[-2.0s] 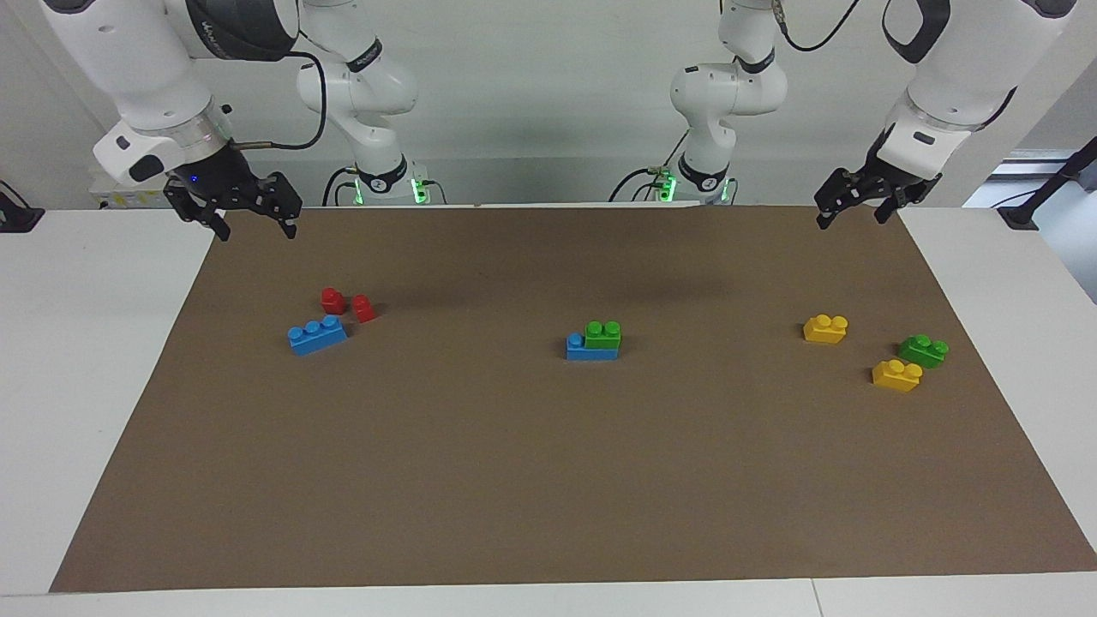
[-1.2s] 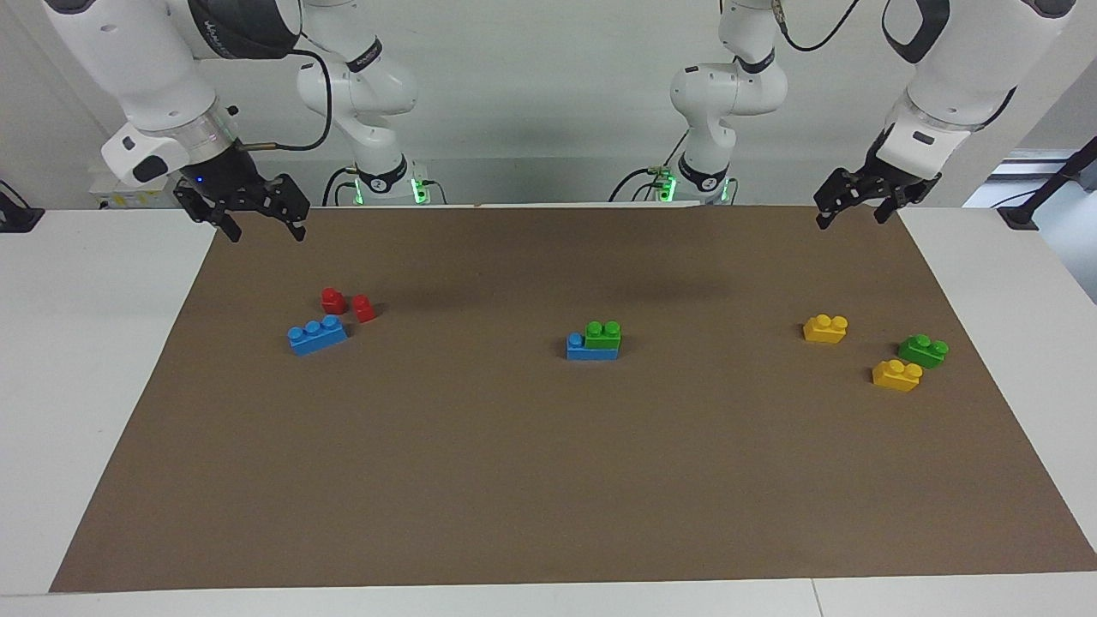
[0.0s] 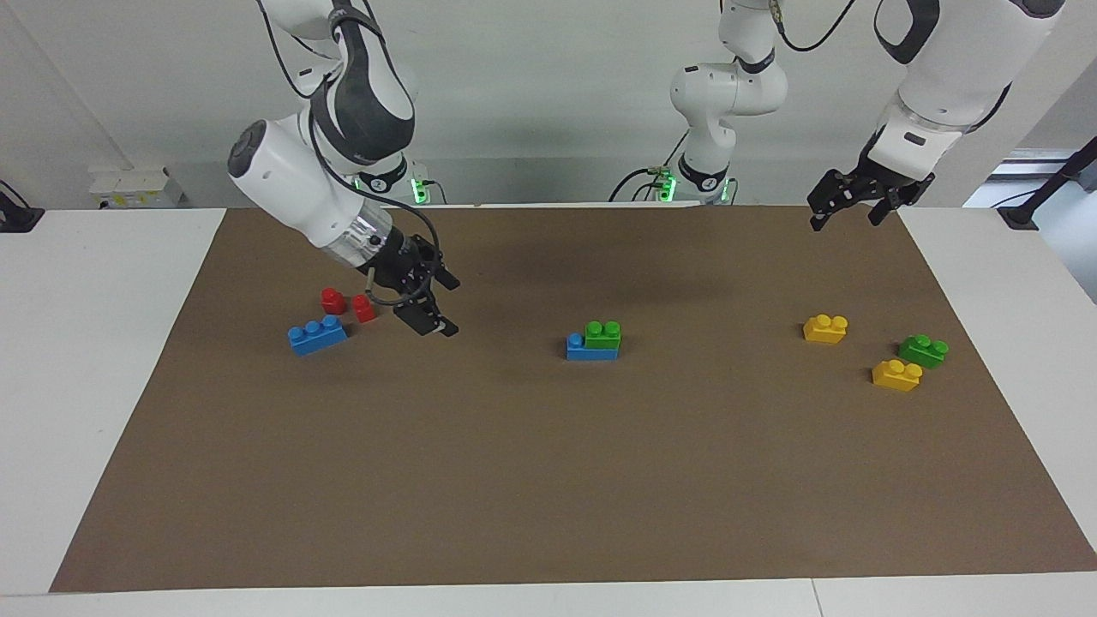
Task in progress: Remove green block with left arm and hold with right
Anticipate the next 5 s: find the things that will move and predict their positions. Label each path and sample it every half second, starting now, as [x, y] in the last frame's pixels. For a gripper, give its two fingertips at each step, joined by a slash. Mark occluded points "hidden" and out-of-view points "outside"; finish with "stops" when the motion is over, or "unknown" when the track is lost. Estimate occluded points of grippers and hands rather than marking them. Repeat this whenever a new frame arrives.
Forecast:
robot's left gripper: [819, 226]/[873, 220] [795, 240]/[841, 224] [741, 256]/[765, 224] [693, 270]/[694, 233] [636, 298]/[630, 261] [621, 321]/[613, 284] [621, 332]/[611, 296] [615, 344]/[605, 307] [607, 356]/[598, 321] [603, 352]/[600, 338] [612, 341]/[609, 327]
robot's right gripper: [457, 289]/[455, 331] [521, 312]/[520, 351] [558, 322]/[559, 358] [568, 328]/[570, 363] [572, 328]/[574, 362] [575, 343]/[575, 358] stops

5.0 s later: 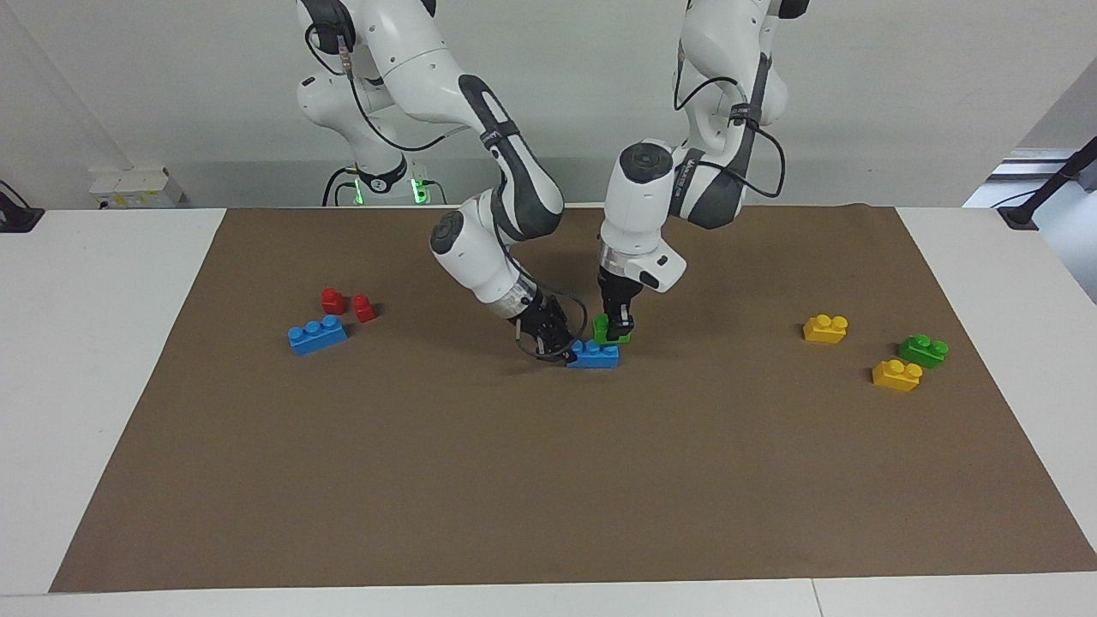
green block: [612, 329] [697, 325] [789, 337] [825, 368] [839, 393] [843, 402] stops
long blue block: [593, 355] [556, 359] [413, 339] [363, 354] [364, 361] stops
robot's left gripper: [613, 340]/[609, 326] [696, 336]/[693, 321] [793, 347]/[792, 332] [829, 376]/[828, 361] [843, 405]/[841, 390] [847, 416]/[844, 393] [847, 423]/[851, 386] [855, 384]/[879, 356] [842, 312]/[888, 300] [838, 250]/[893, 246] [832, 233]/[887, 231]
robot's right gripper: [574, 346]/[573, 360] [542, 351]/[540, 366] [389, 329]/[387, 345] [341, 350]/[340, 365] [346, 358]/[344, 373] [346, 363]/[344, 378] [343, 339]/[338, 379] [330, 278]/[349, 309] [275, 232]/[325, 241] [238, 232]/[298, 234] [217, 233]/[280, 233]

